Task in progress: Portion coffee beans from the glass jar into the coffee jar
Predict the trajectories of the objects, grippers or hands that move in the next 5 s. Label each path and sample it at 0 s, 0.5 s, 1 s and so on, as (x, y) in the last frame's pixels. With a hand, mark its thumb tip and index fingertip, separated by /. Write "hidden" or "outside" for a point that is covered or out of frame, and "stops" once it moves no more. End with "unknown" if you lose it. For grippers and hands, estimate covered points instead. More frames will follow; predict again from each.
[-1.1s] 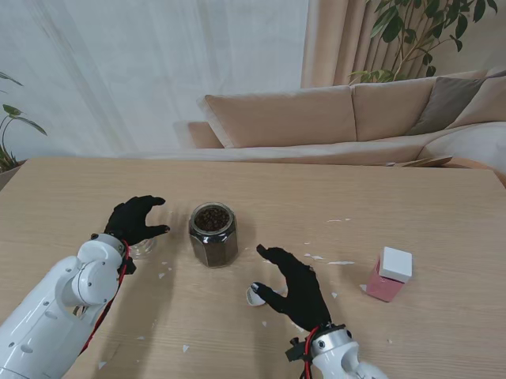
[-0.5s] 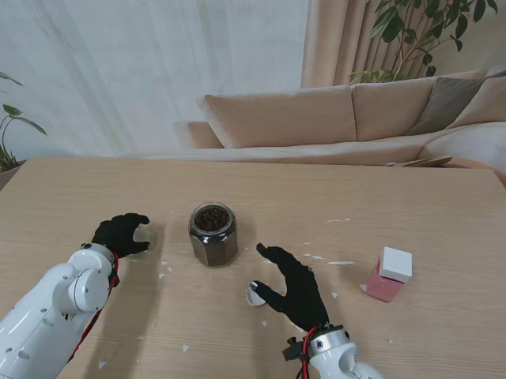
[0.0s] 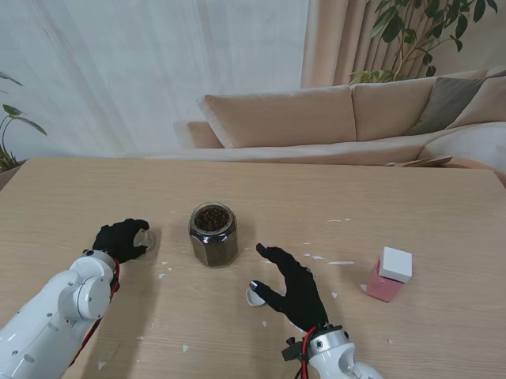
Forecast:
clear glass lid: (140, 242) (140, 242) (141, 243) (143, 242) (145, 238) (151, 219) (166, 204) (189, 203) (208, 204) (211, 210) (212, 213)
left hand: (145, 249)/(148, 227) (148, 248)/(149, 227) (149, 249)/(151, 229) (151, 251)/(154, 230) (153, 247)/(156, 225) (159, 228)/(163, 205) (173, 214)/(179, 190) (196, 214)/(203, 191) (214, 215)/(223, 192) (217, 220)/(226, 198) (218, 223)/(227, 202)

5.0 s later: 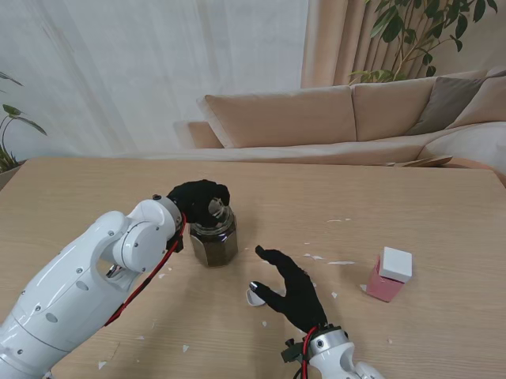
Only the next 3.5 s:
left hand: (218, 223)/(227, 202) (219, 223)/(229, 203) (219, 223)/(230, 200) (217, 217)/(226, 186) (205, 226)/(207, 190) (189, 267)/(191, 228) (188, 284)/(191, 246) (188, 301)/(191, 263)
right hand: (251, 285)/(258, 249) (251, 285)/(258, 249) (251, 285)/(257, 249) (249, 285)/(255, 248) (244, 284)/(249, 247) (237, 282)/(241, 245) (232, 282)/(235, 246) (226, 282)/(229, 246)

